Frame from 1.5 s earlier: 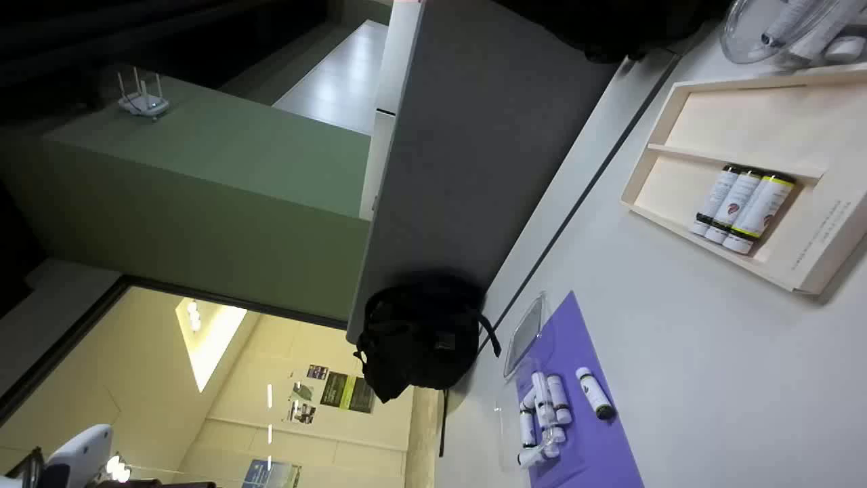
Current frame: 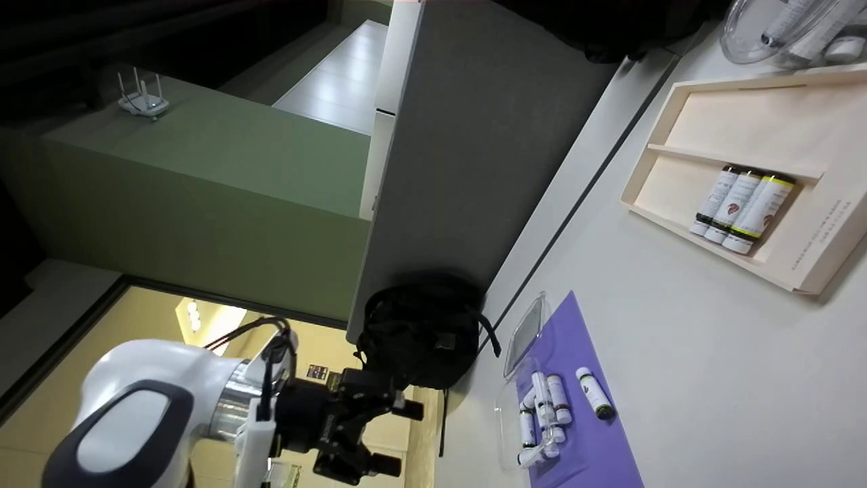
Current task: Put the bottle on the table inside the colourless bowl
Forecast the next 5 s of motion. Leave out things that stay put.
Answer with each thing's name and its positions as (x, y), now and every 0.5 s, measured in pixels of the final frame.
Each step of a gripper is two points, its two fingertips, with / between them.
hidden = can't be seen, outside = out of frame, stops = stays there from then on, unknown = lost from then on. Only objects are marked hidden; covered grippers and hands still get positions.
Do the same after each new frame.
white bottle with dark end: (595, 393) (595, 393) (595, 393) (595, 393) (595, 393) (594, 393) (586, 388) (498, 360) (451, 363) (443, 378) (444, 380)
gripper: (423, 410)/(402, 462) (443, 391)/(423, 442) (491, 366)/(475, 421) (564, 355)/(546, 410) (591, 360)/(572, 413) (611, 377)/(598, 414) (602, 385)/(596, 400) (514, 353)/(508, 368) (460, 358)/(454, 372) (455, 378)/(448, 392) (456, 379)/(448, 393)

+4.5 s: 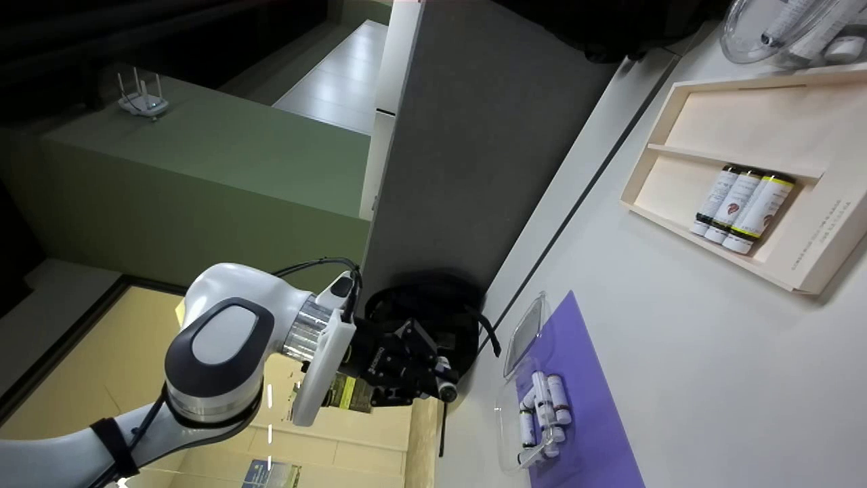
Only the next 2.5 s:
white bottle with dark end: (443, 380) (445, 380) (452, 381) (462, 393) (486, 405) (508, 415)
gripper: (455, 378)/(448, 392) (456, 379)/(448, 393) (463, 379)/(456, 393) (477, 386)/(470, 400) (506, 405)/(499, 418) (526, 408)/(517, 426)

